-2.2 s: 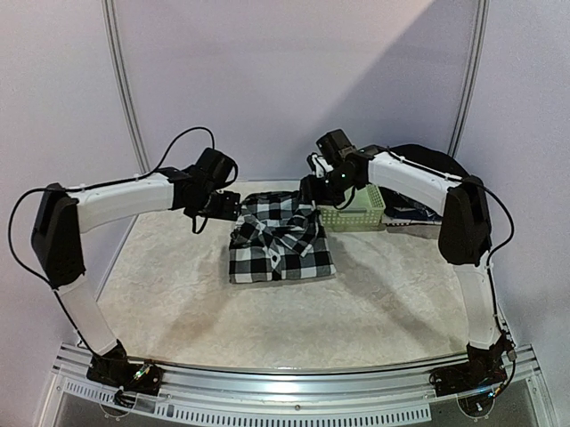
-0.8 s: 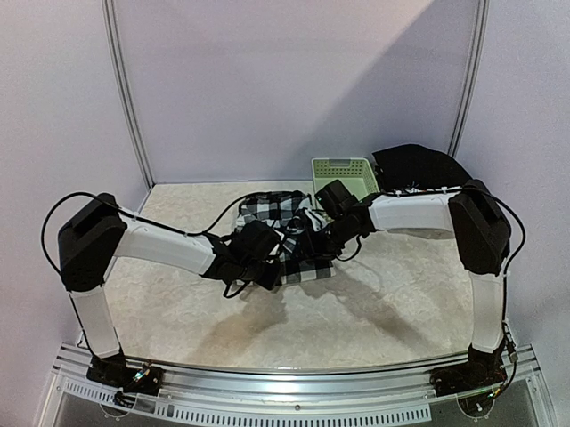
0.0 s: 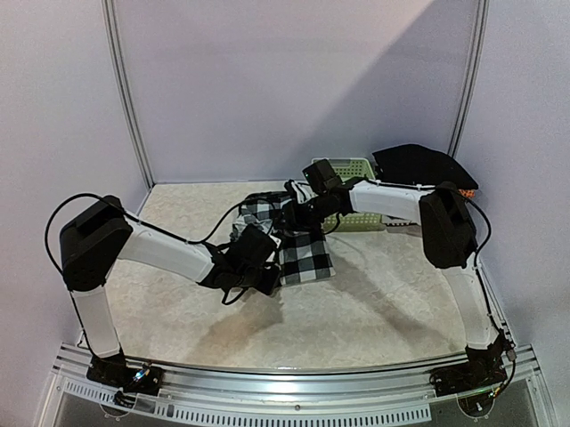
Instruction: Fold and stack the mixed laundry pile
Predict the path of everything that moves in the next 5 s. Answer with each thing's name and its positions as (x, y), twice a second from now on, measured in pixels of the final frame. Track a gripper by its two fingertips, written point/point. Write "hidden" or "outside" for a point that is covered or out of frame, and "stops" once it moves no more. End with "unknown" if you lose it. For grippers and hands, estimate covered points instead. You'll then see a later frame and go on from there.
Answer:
robot's left gripper: (271, 273)/(276, 276) (273, 273)/(278, 275) (264, 243)/(275, 247) (263, 235)/(270, 237) (287, 232)/(292, 234) (264, 209)/(274, 213) (250, 232)/(256, 234) (242, 237)/(248, 238) (230, 224)/(236, 225) (223, 225)/(241, 228) (242, 257)/(255, 260)
robot's right gripper: (275, 226)/(287, 228) (269, 209)/(281, 213) (290, 186)/(305, 187) (304, 246)/(315, 244) (301, 248)/(311, 246) (283, 251)/(292, 250) (268, 251)/(276, 250) (261, 262)/(269, 262) (263, 270)/(270, 269) (261, 255)/(272, 254) (296, 242)/(309, 243)

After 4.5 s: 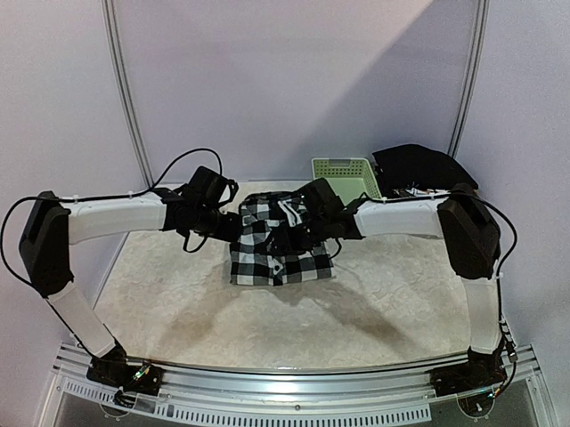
black and white plaid shirt: (280, 240) (280, 240) (280, 246) (275, 263) stops
robot's left gripper: (224, 227)/(242, 231) (243, 258)/(256, 261) (244, 280)/(255, 283) (229, 279)/(241, 284) (266, 271)/(277, 276) (269, 277)/(279, 282) (268, 275)/(279, 281) (249, 261)/(267, 275) (247, 265)/(267, 302) (262, 290)/(264, 322) (269, 292)/(270, 314)
robot's right gripper: (261, 252)/(273, 252) (297, 243)/(310, 243) (303, 265)/(315, 264) (299, 284)/(313, 280) (297, 244)/(311, 242) (301, 251)/(313, 249) (298, 246)/(311, 244) (290, 233)/(303, 230) (309, 246)/(334, 240) (332, 243)/(361, 238) (335, 245)/(364, 240)

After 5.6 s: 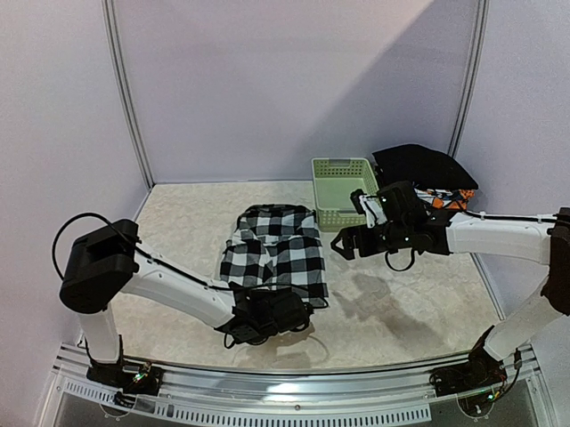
black and white plaid shirt: (274, 260) (278, 279) (284, 302) (287, 307) (291, 307) (296, 305) (300, 303) (303, 302) (305, 301) (307, 301) (303, 298)
robot's left gripper: (267, 302)/(267, 302) (272, 326)/(272, 327) (271, 337)/(271, 338) (269, 325)/(269, 326) (276, 291)/(276, 292) (291, 276)/(291, 277) (301, 263)/(301, 264) (312, 262)/(312, 263) (313, 263)/(314, 269) (306, 234)/(314, 264) (291, 244)/(301, 259)
robot's right gripper: (332, 245)/(360, 239) (320, 248)/(336, 243) (300, 276)/(304, 274) (292, 306)/(292, 306) (295, 329)/(295, 328) (312, 308)/(314, 307) (352, 286)/(355, 285) (386, 273)/(390, 273) (391, 276)/(395, 275) (361, 275)/(366, 274) (334, 293)/(339, 292)

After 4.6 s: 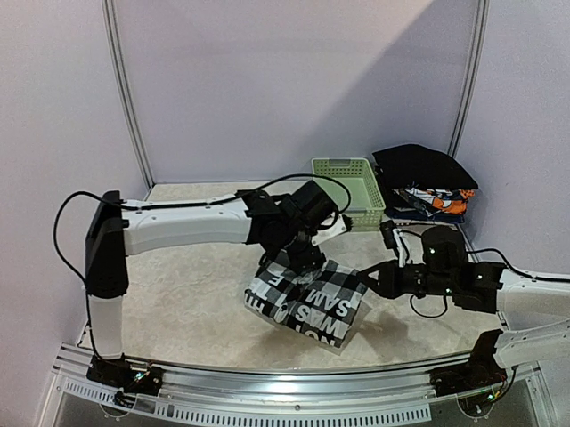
black and white plaid shirt: (307, 301) (302, 298) (298, 295) (297, 294) (297, 293) (295, 291) (291, 291) stops
robot's left gripper: (303, 228)/(314, 258) (289, 244)/(299, 258) (277, 249)/(286, 259) (258, 236)/(272, 247) (252, 250)/(267, 262) (242, 288)/(256, 298) (233, 285)/(249, 293) (243, 255)/(259, 263) (243, 259)/(257, 268) (242, 263)/(256, 271) (230, 236)/(261, 262)
robot's right gripper: (357, 276)/(361, 275) (335, 295)/(339, 293) (331, 305)/(336, 304) (327, 290)/(335, 289) (331, 279)/(340, 279) (324, 273)/(332, 273) (313, 244)/(322, 243) (312, 283)/(324, 280) (326, 308)/(338, 304) (333, 315)/(345, 312) (344, 299)/(366, 298)

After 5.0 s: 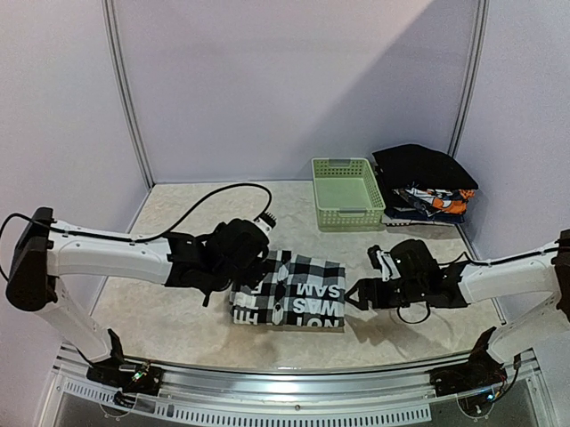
black and white plaid shirt: (289, 291) (289, 291) (289, 291) (289, 291) (289, 291) (288, 289) (287, 289) (288, 288) (295, 283) (303, 279) (310, 275)
robot's left gripper: (231, 235)/(262, 261) (280, 272)/(288, 308) (298, 298)/(297, 327) (313, 313)/(310, 335) (315, 319)/(315, 320) (310, 310)/(310, 311) (309, 311)/(309, 312) (310, 310)/(310, 311) (306, 302)/(310, 328) (271, 266)/(295, 301) (256, 277)/(274, 297)
robot's right gripper: (345, 297)/(368, 297) (363, 276)/(387, 284) (366, 275)/(390, 283) (368, 275)/(391, 283) (366, 276)/(389, 284) (343, 286)/(359, 300) (322, 285)/(332, 303) (317, 282)/(321, 298) (318, 292)/(318, 294) (320, 281)/(322, 282) (339, 266)/(342, 266)

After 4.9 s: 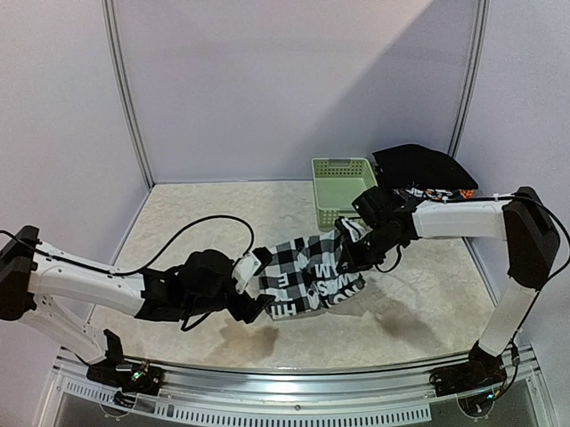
black and white plaid shirt: (309, 276) (313, 272) (318, 264) (322, 244) (335, 204) (354, 167) (377, 149) (404, 149) (413, 151) (413, 162) (416, 164)
robot's left gripper: (253, 274)/(274, 297) (276, 299)/(283, 307) (276, 306)/(282, 313) (261, 288)/(281, 311) (252, 290)/(275, 315) (256, 293)/(278, 317) (277, 292)/(298, 315) (290, 294)/(310, 318) (291, 297)/(311, 320) (294, 302)/(313, 324) (297, 303)/(315, 326)
robot's right gripper: (338, 270)/(341, 269) (342, 263)/(344, 262) (344, 252)/(347, 252) (339, 231)/(342, 230) (343, 186)/(346, 185) (356, 147)/(359, 146) (382, 123)/(384, 122) (420, 136)/(422, 136) (438, 141)/(439, 141) (439, 162)/(441, 163) (444, 161)/(446, 162)

